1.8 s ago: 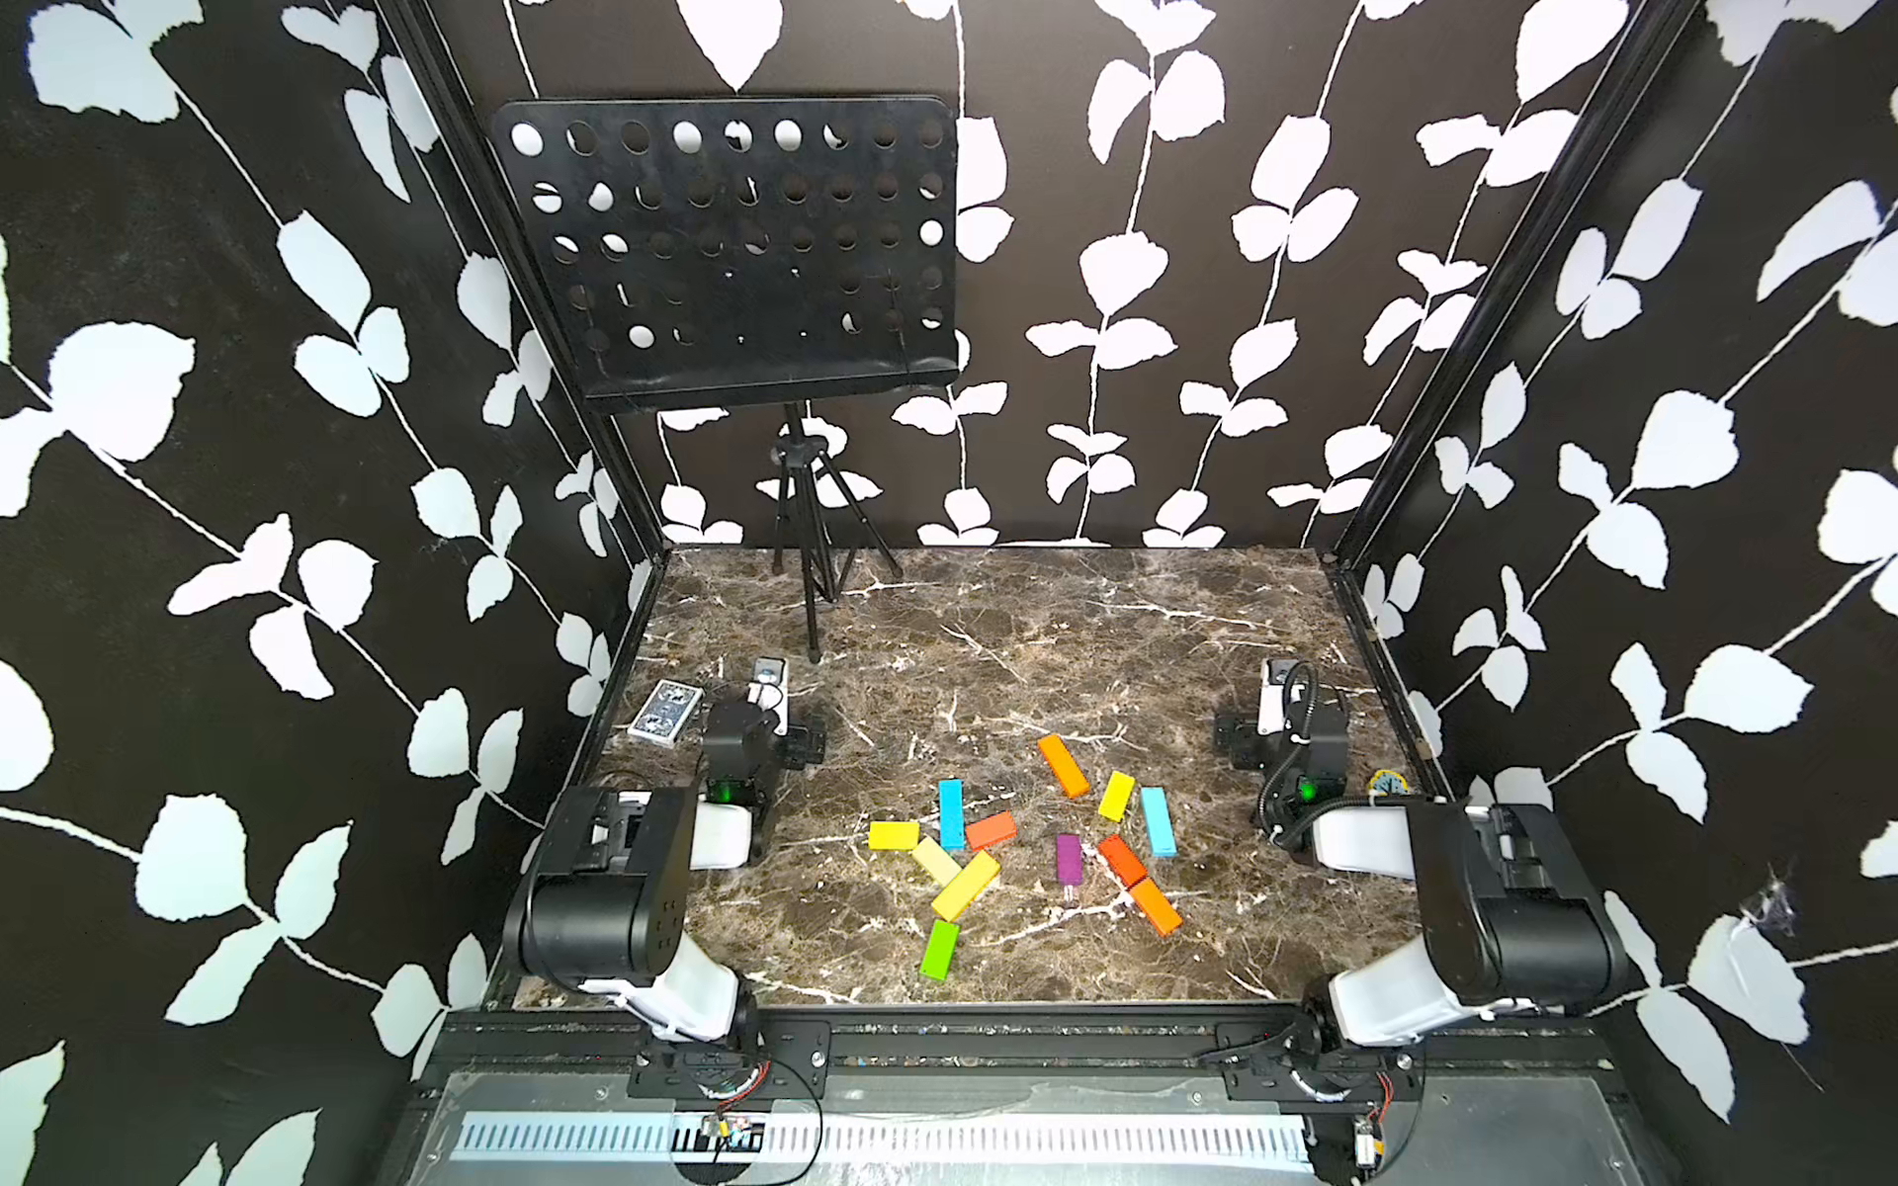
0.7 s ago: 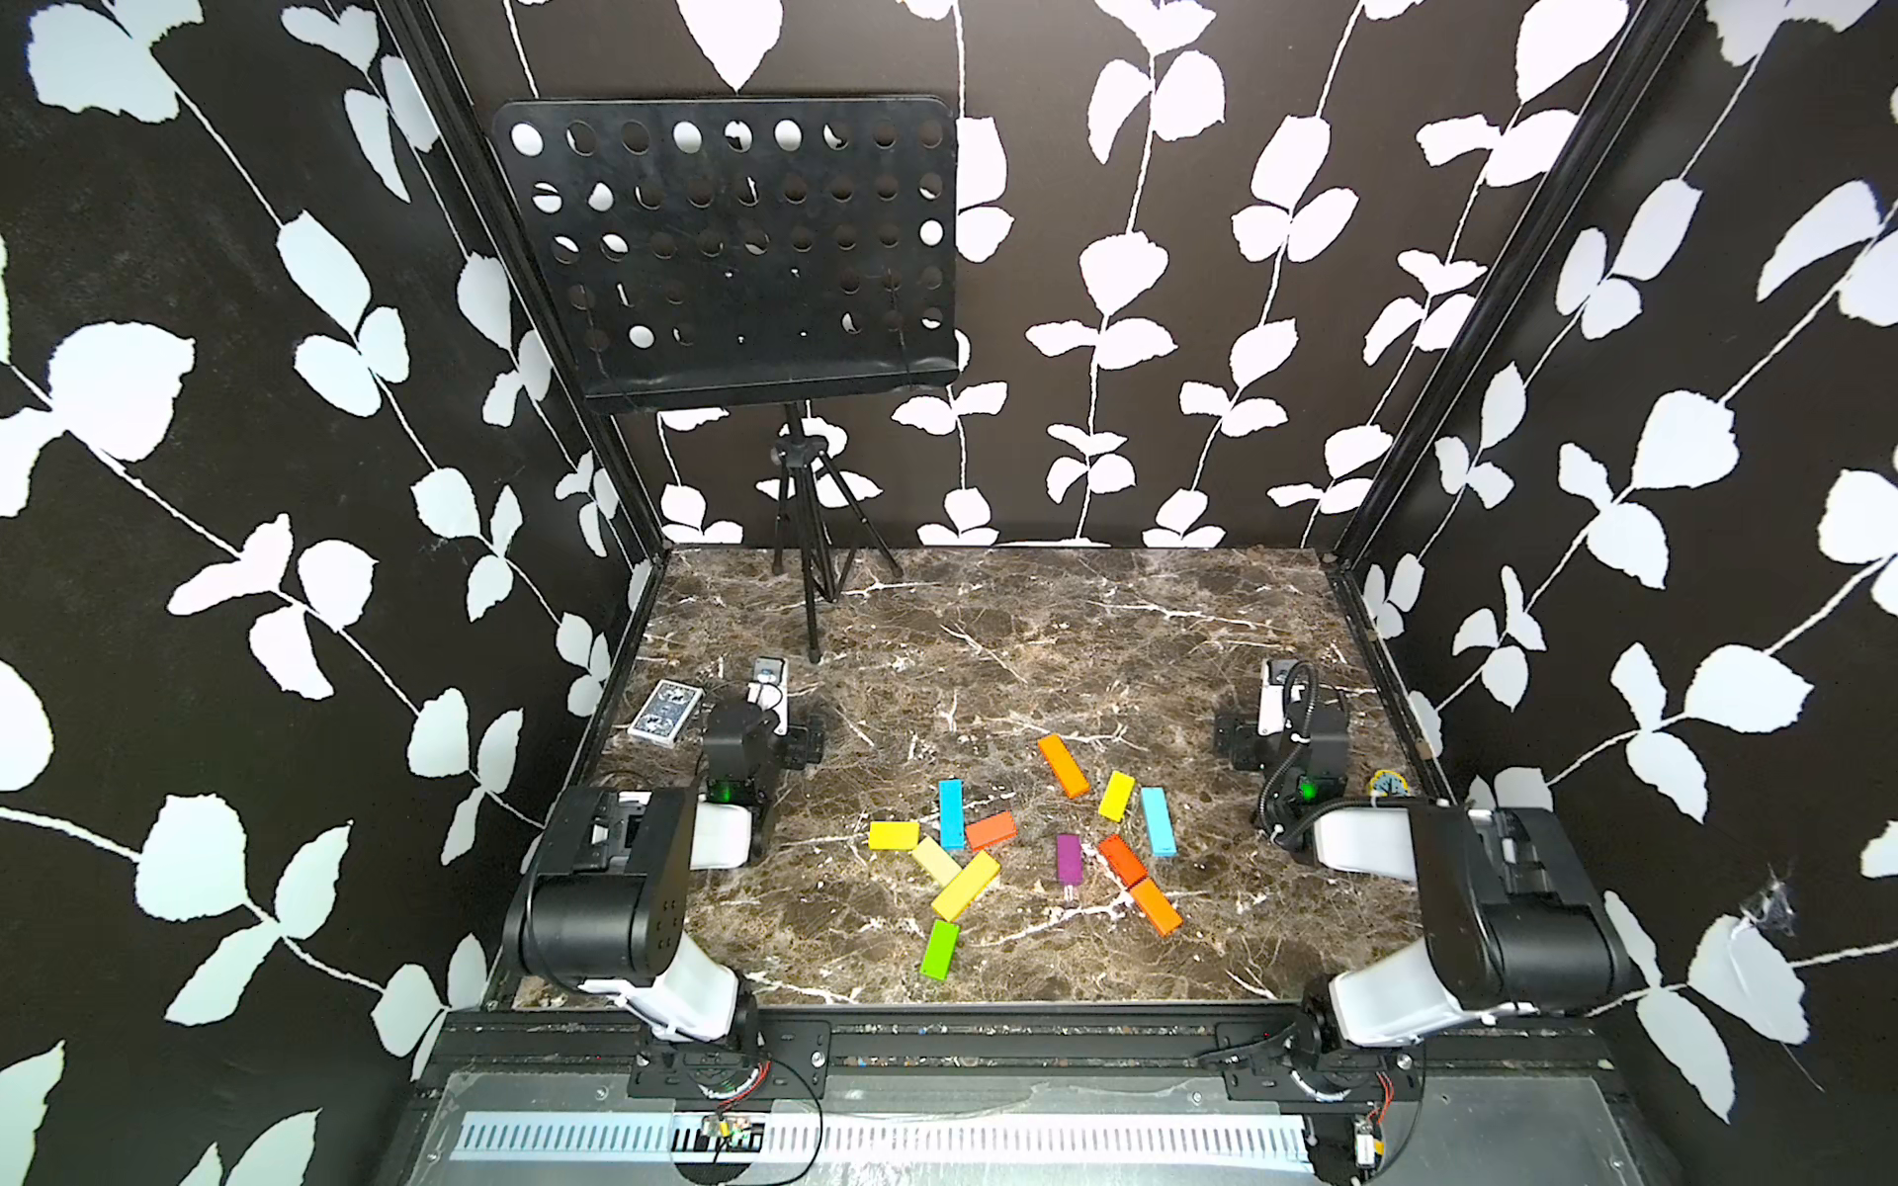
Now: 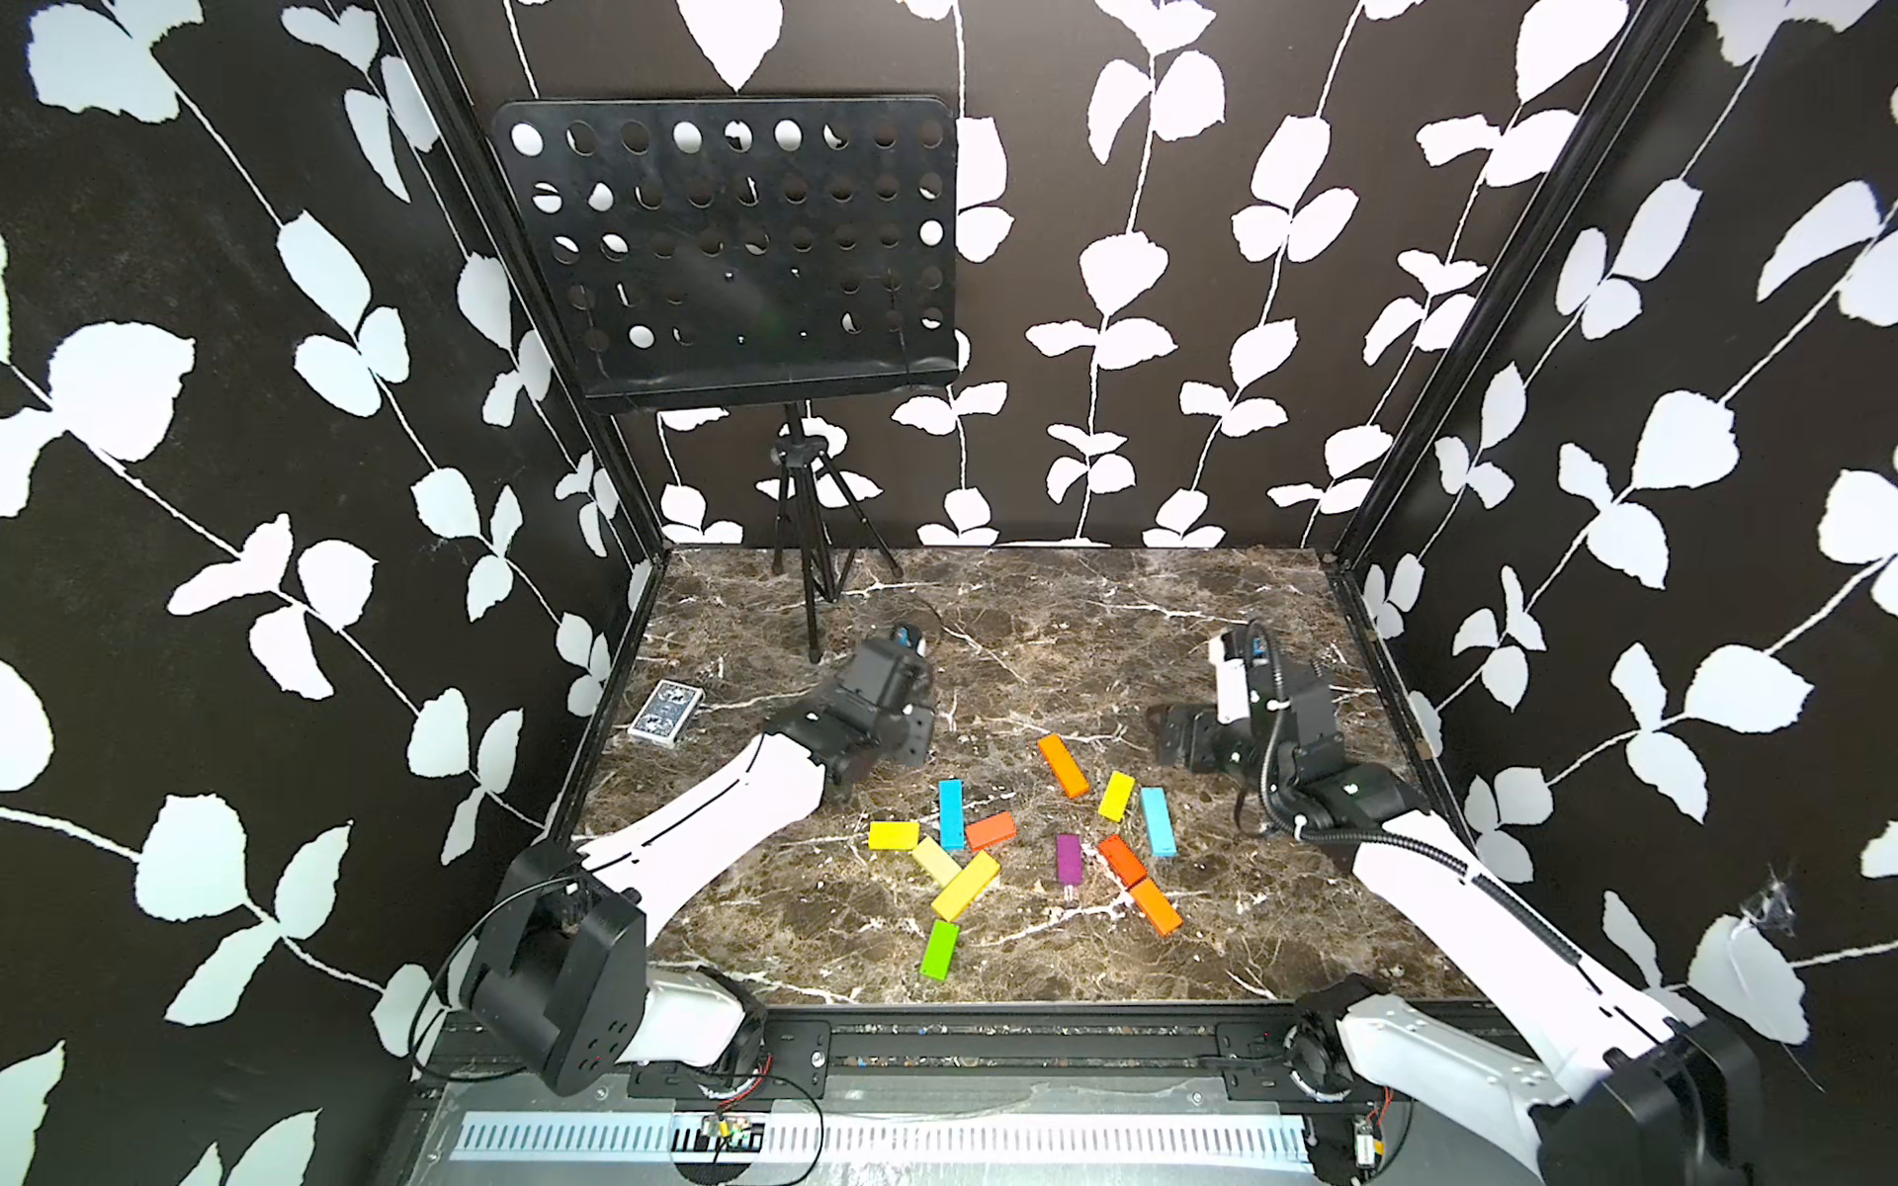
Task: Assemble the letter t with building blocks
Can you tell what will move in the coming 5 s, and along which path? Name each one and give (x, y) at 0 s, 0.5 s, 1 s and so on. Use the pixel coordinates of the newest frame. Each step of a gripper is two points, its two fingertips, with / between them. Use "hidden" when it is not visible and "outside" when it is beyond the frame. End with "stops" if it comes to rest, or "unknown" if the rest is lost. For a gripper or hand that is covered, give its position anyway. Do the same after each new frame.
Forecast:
teal blue block: (952, 815) (952, 815) (952, 815) (952, 815) (952, 815) (948, 807) (934, 768) (926, 742) (923, 731) stops
robot's left gripper: (886, 710)/(922, 718) (932, 781)/(964, 781) (940, 800)/(972, 799) (937, 807)/(968, 806) (938, 812)/(968, 811) (941, 809)/(960, 809) (924, 757)/(942, 756) (917, 750)/(935, 749) (916, 730)/(933, 730) stops
robot's right gripper: (1145, 710)/(1214, 708) (1044, 800)/(1101, 789) (1038, 793)/(1100, 788) (1039, 795)/(1098, 783) (1017, 804)/(1073, 792) (1014, 793)/(1071, 780) (1011, 764)/(1070, 754) (1007, 756)/(1063, 758) (1007, 750)/(1062, 752) (1002, 738)/(1056, 738) (998, 739)/(1052, 739)

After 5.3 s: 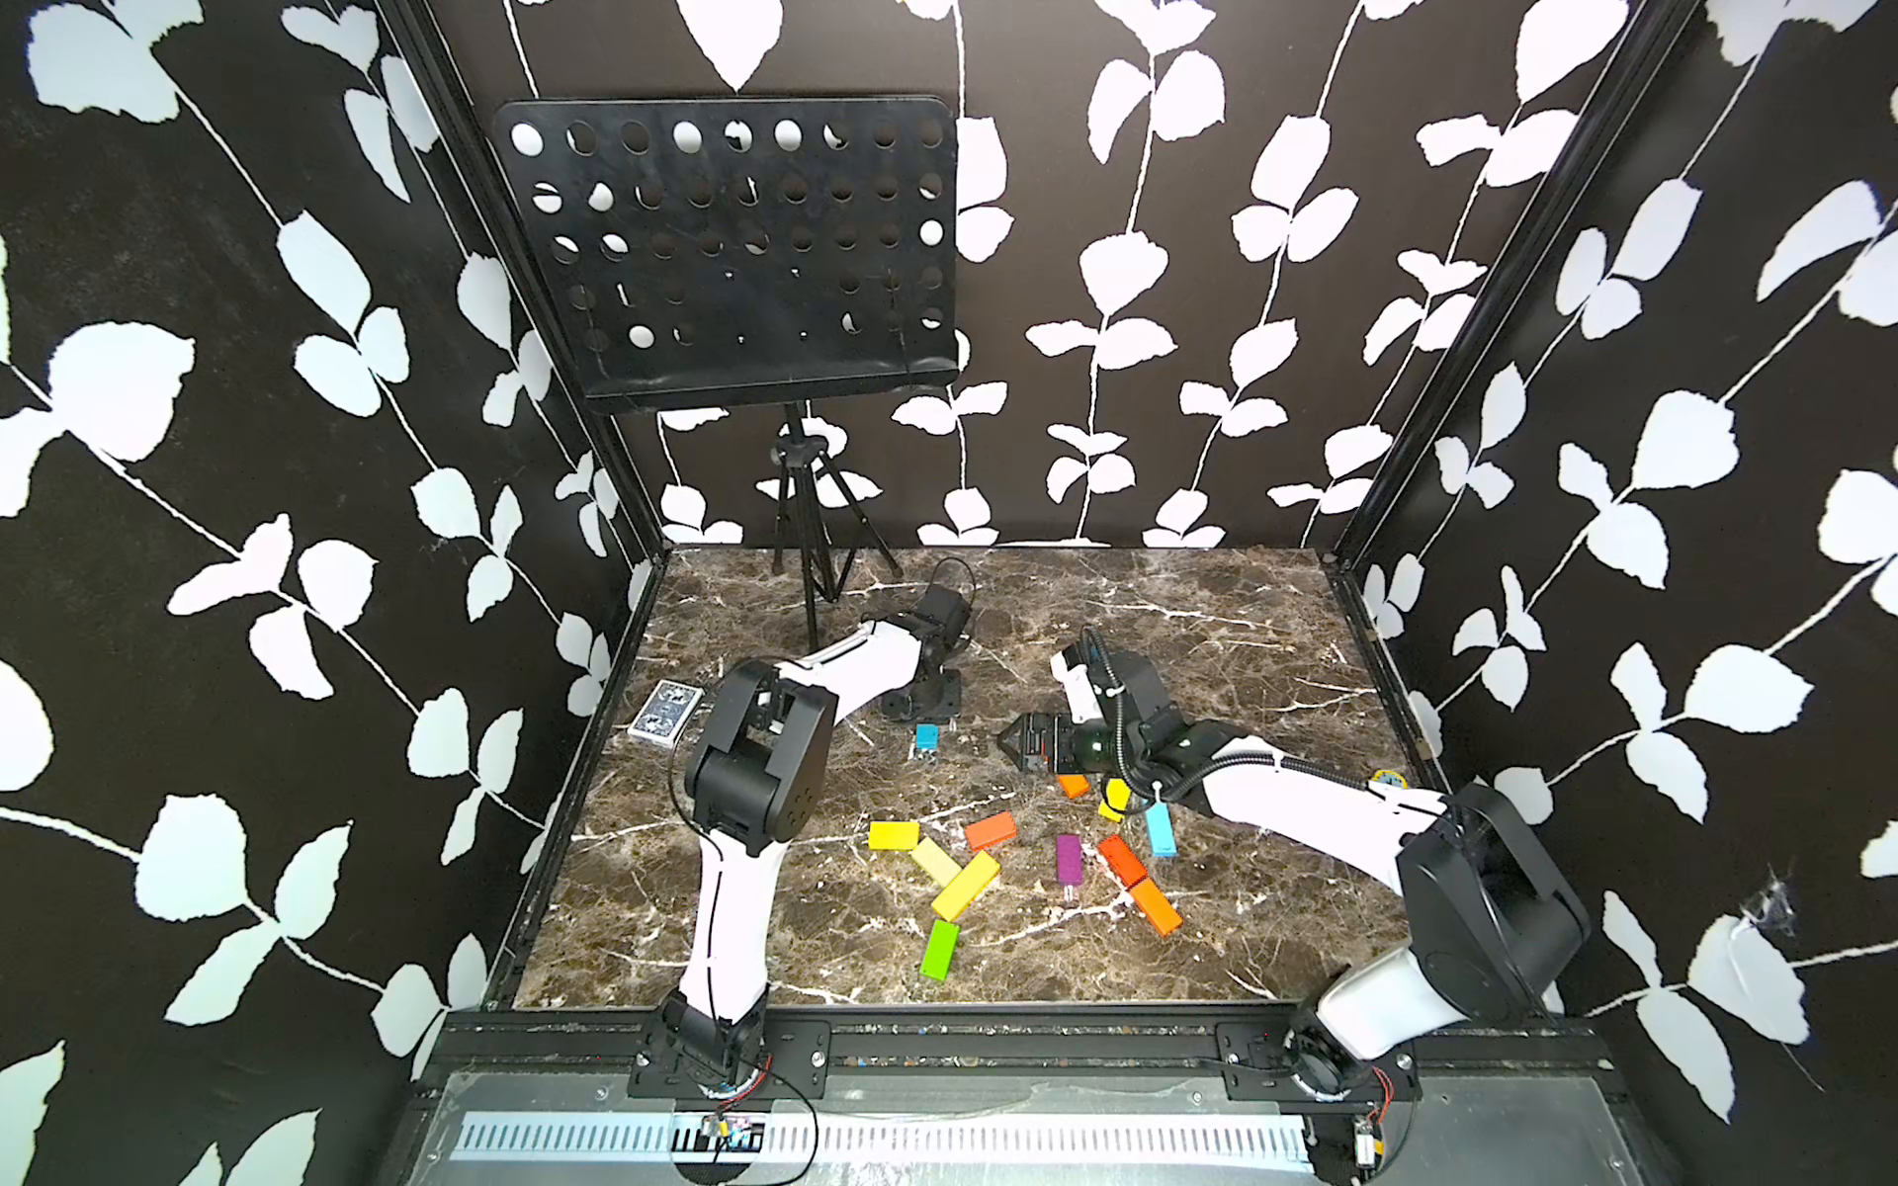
robot's left gripper: (918, 718)/(935, 717) (916, 718)/(937, 717) (912, 718)/(943, 717) (914, 712)/(948, 711) (894, 693)/(931, 700) (892, 709)/(919, 742) (904, 787)/(901, 831) (906, 819)/(896, 859) stops
robot's right gripper: (997, 740)/(1050, 739) (996, 740)/(1049, 739) (995, 740)/(1047, 739) (995, 745)/(1047, 741) (1000, 762)/(1053, 751) (1018, 850)/(1072, 828) (1028, 894)/(1083, 865) (1017, 918)/(1073, 883) stops

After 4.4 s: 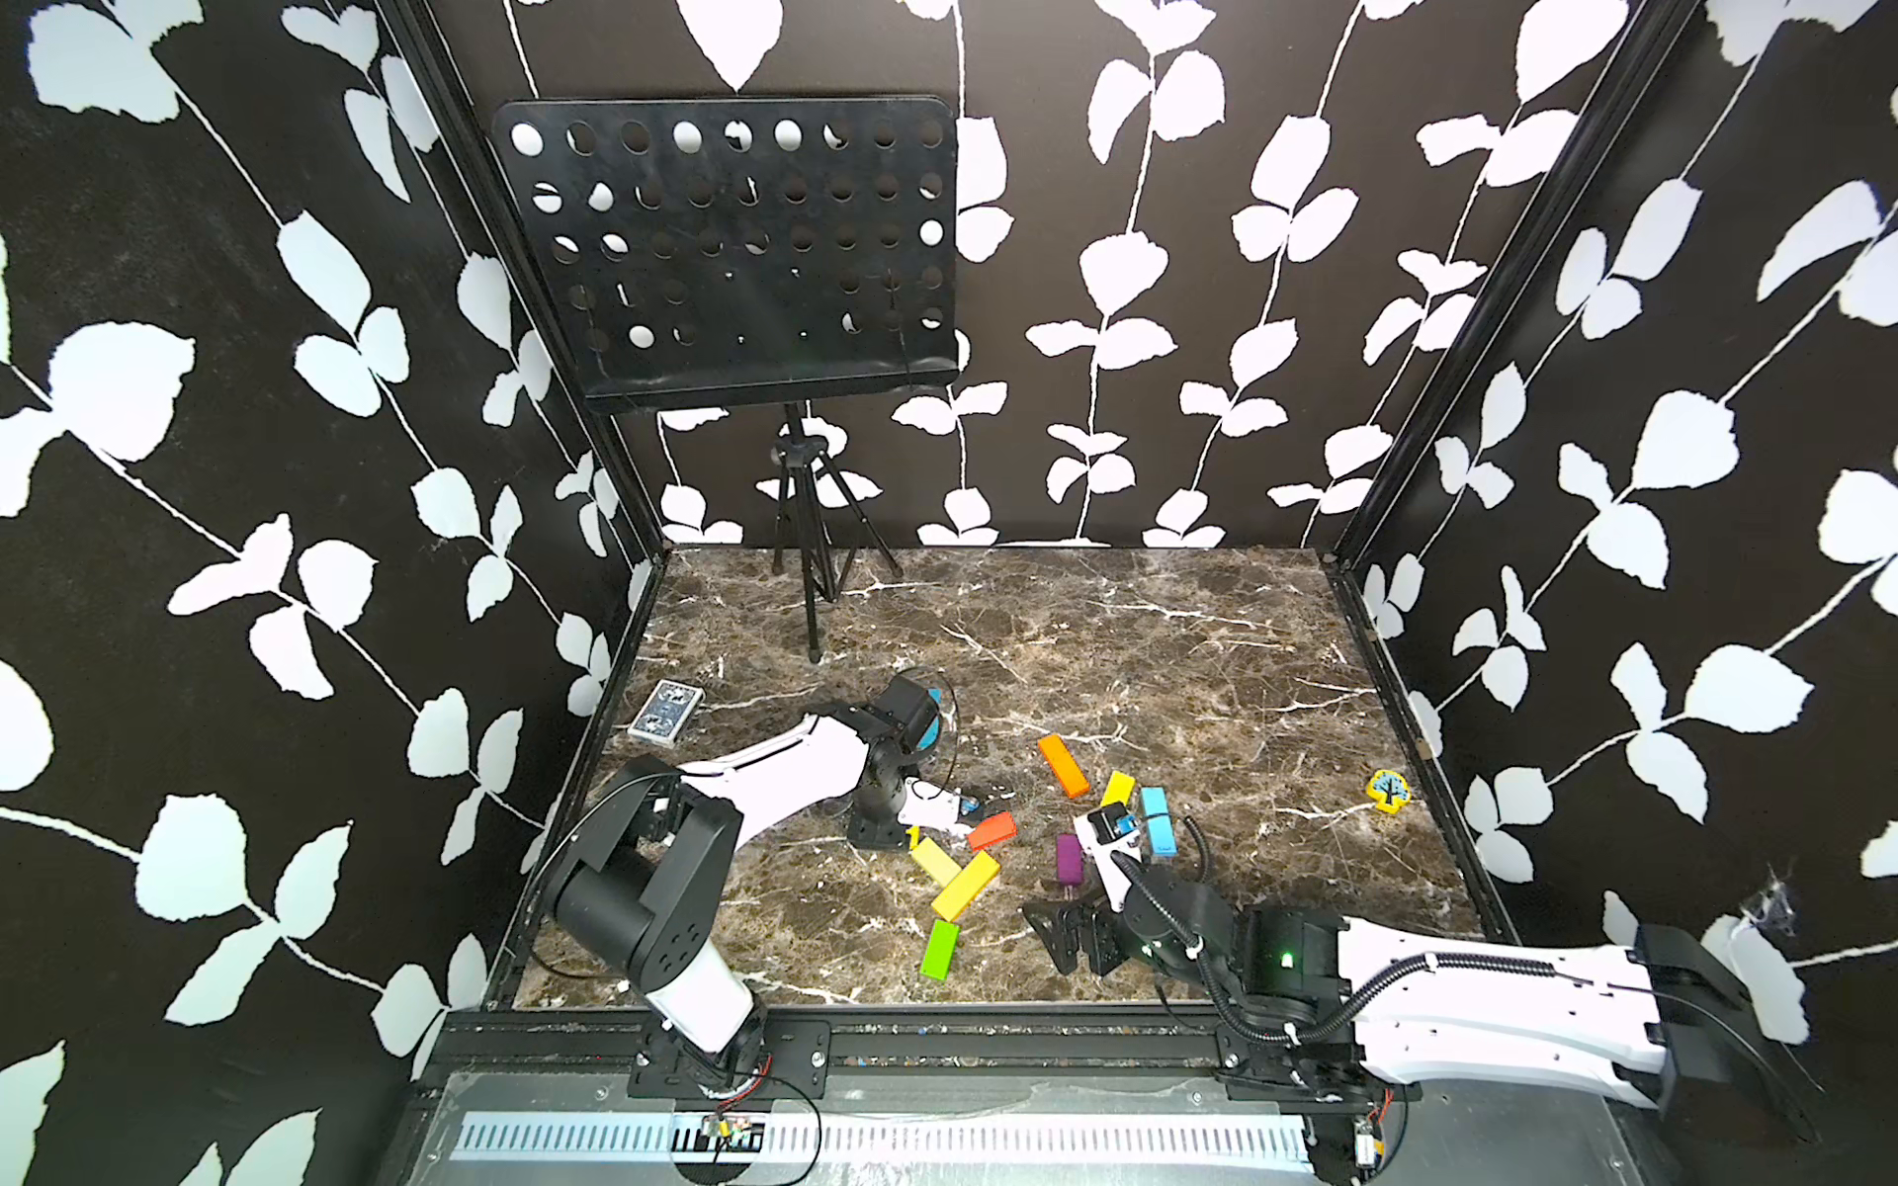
short yellow block: (893, 836) (894, 832) (895, 829) (894, 795) (891, 744) (890, 712) stops
robot's left gripper: (904, 813)/(898, 851) (900, 820)/(894, 857) (898, 822)/(897, 841) (895, 777)/(894, 797) (889, 730)/(888, 748) (893, 702)/(891, 718) stops
robot's right gripper: (1023, 907)/(1080, 873) (1022, 910)/(1079, 876) (1020, 909)/(1079, 874) (1028, 781)/(1092, 758) (995, 729)/(1055, 711) (1001, 698)/(1057, 684) (990, 705)/(1043, 693) (995, 716)/(1047, 704) stops

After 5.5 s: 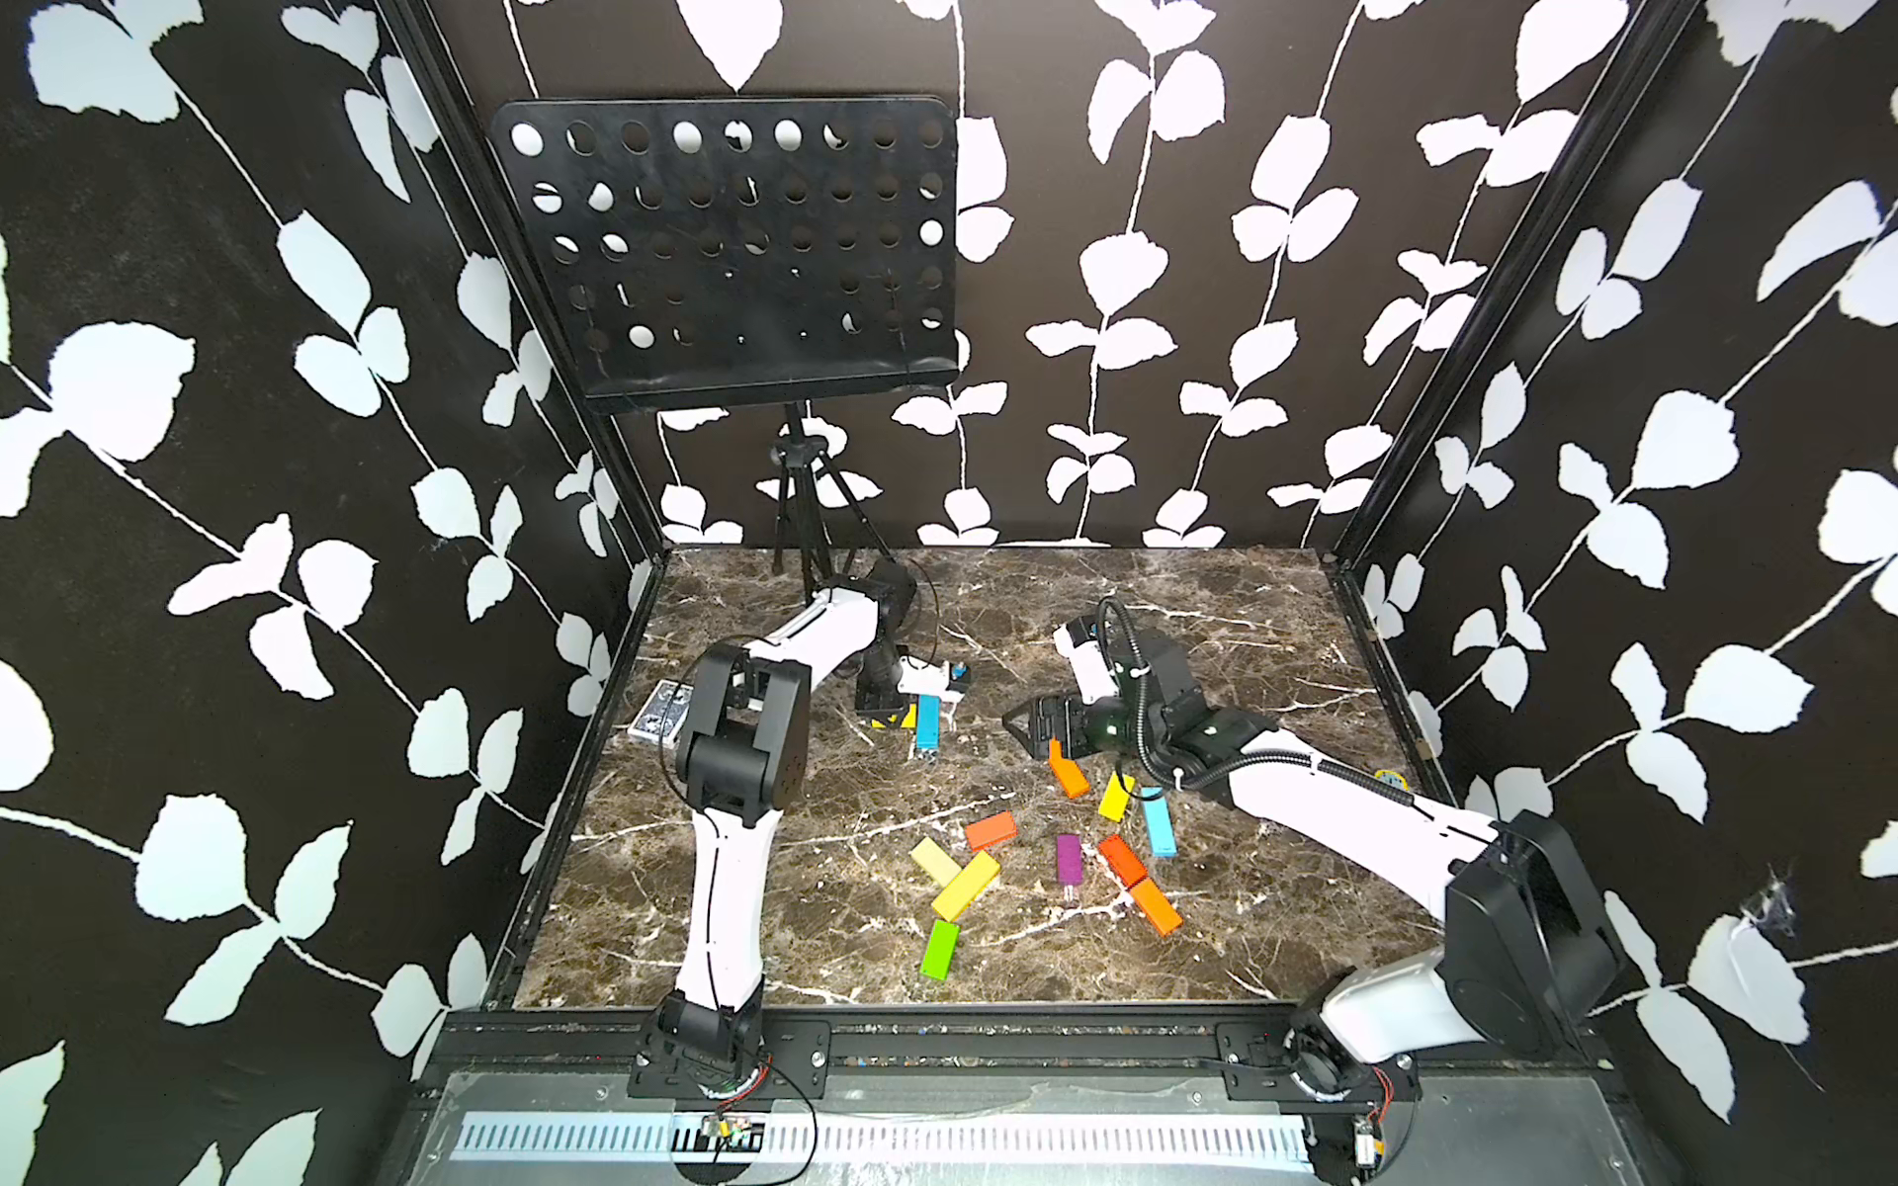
robot's left gripper: (896, 710)/(895, 725) (902, 711)/(902, 727) (903, 715)/(902, 731) (905, 712)/(904, 732) (910, 700)/(907, 744) (912, 639)/(915, 699) (963, 705)/(968, 764) (998, 796)/(1010, 827) (996, 813)/(1008, 842) stops
robot's right gripper: (1002, 720)/(1054, 708) (1003, 722)/(1055, 711) (1002, 722)/(1054, 711) (1002, 723)/(1054, 711) (1003, 725)/(1054, 715) (1019, 739)/(1071, 727) (1048, 780)/(1099, 765) (1087, 844)/(1135, 830) stops

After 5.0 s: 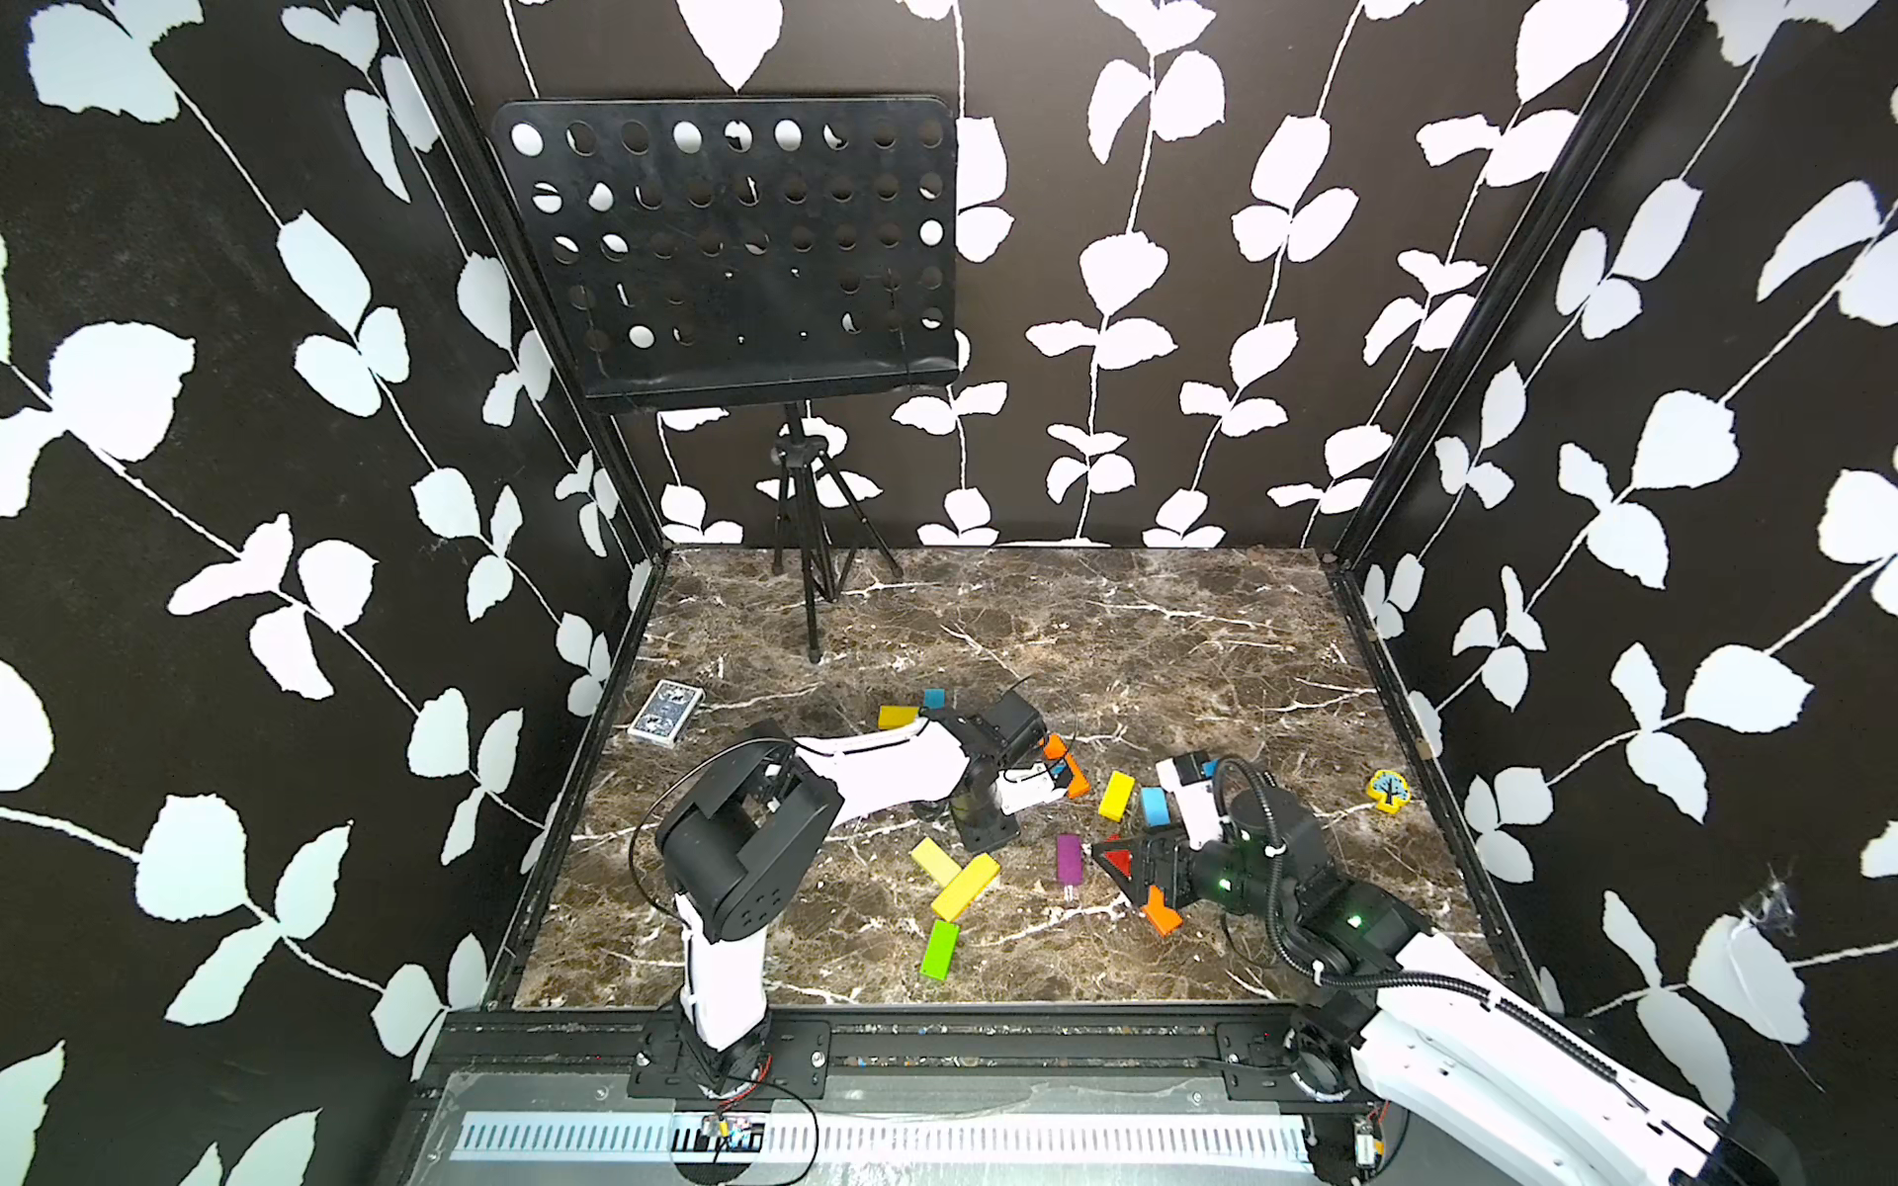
short red-orange block: hidden hidden (996, 827) (996, 827) (996, 827) (996, 827) (996, 825) (998, 800) (1002, 738) (984, 717) (977, 718)
robot's left gripper: (988, 824)/(999, 848) (994, 813)/(1001, 835) (992, 739)/(996, 763) (982, 800)/(980, 837) (1003, 801)/(998, 842) (1003, 803)/(998, 843) (1006, 813)/(1001, 845) (1003, 815)/(1001, 832) (1006, 731)/(1005, 748) (992, 708)/(992, 723) (982, 706)/(981, 721)
robot's right gripper: (1091, 849)/(1137, 834) (1087, 850)/(1134, 836) (1065, 800)/(1115, 785) (1075, 797)/(1126, 782) (1095, 822)/(1146, 809) (1094, 824)/(1145, 812) (1095, 824)/(1145, 811) (1087, 825)/(1139, 813) (1057, 771)/(1109, 758) (1043, 746)/(1092, 736) (1035, 746)/(1083, 736)

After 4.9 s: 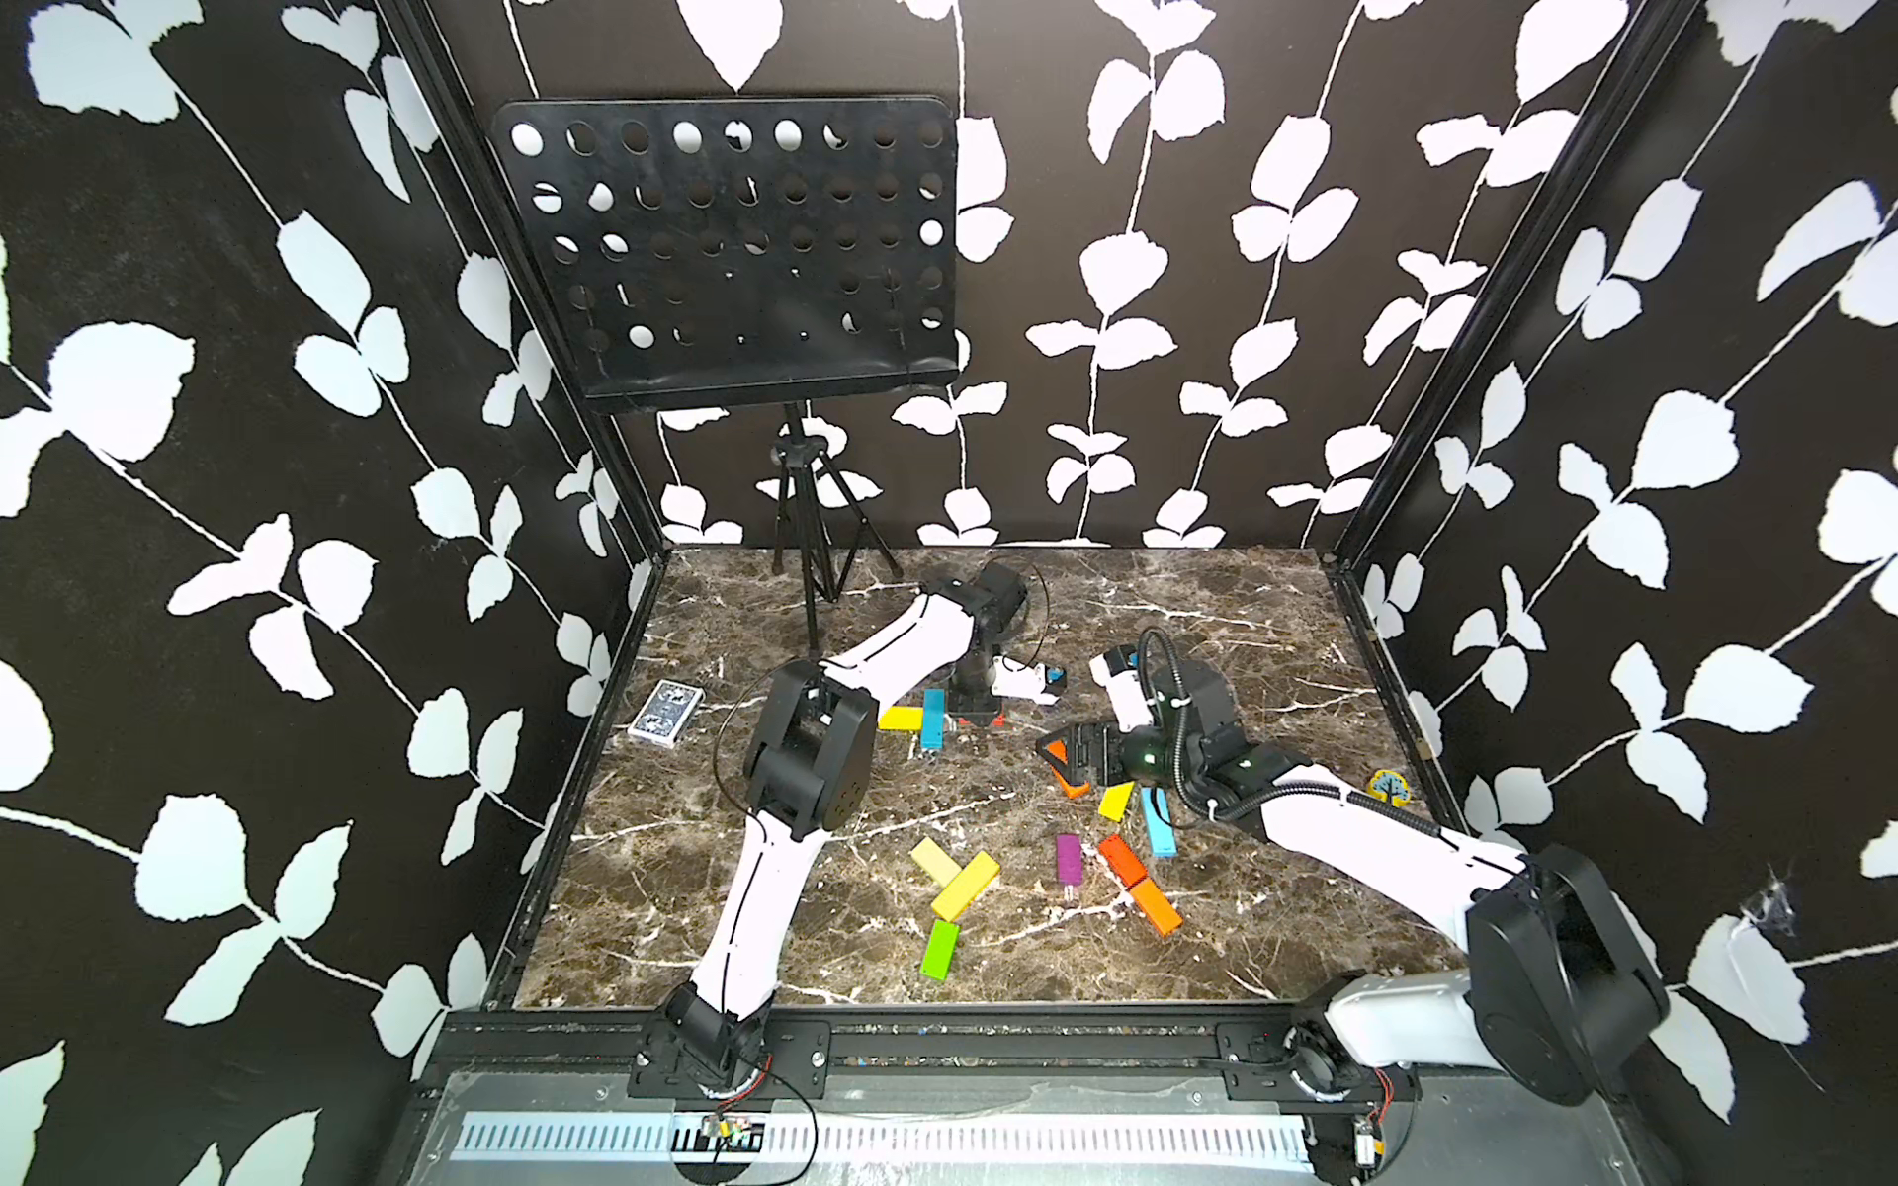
robot's left gripper: (984, 706)/(984, 721) (976, 712)/(976, 727) (974, 714)/(974, 729) (970, 718)/(970, 732) (967, 715)/(967, 730) (966, 710)/(967, 730) (967, 707)/(968, 734) (973, 697)/(975, 733) (977, 602)/(1007, 662) (986, 708)/(1026, 749) (902, 852)/(957, 850)
robot's right gripper: (1035, 746)/(1084, 736) (1036, 745)/(1084, 735) (1036, 744)/(1084, 735) (1037, 747)/(1084, 737) (1037, 748)/(1085, 739) (1037, 748)/(1085, 739) (1038, 749)/(1085, 740) (1041, 757)/(1089, 748) (1053, 763)/(1100, 753) (1077, 814)/(1124, 797) (1053, 899)/(1097, 870)

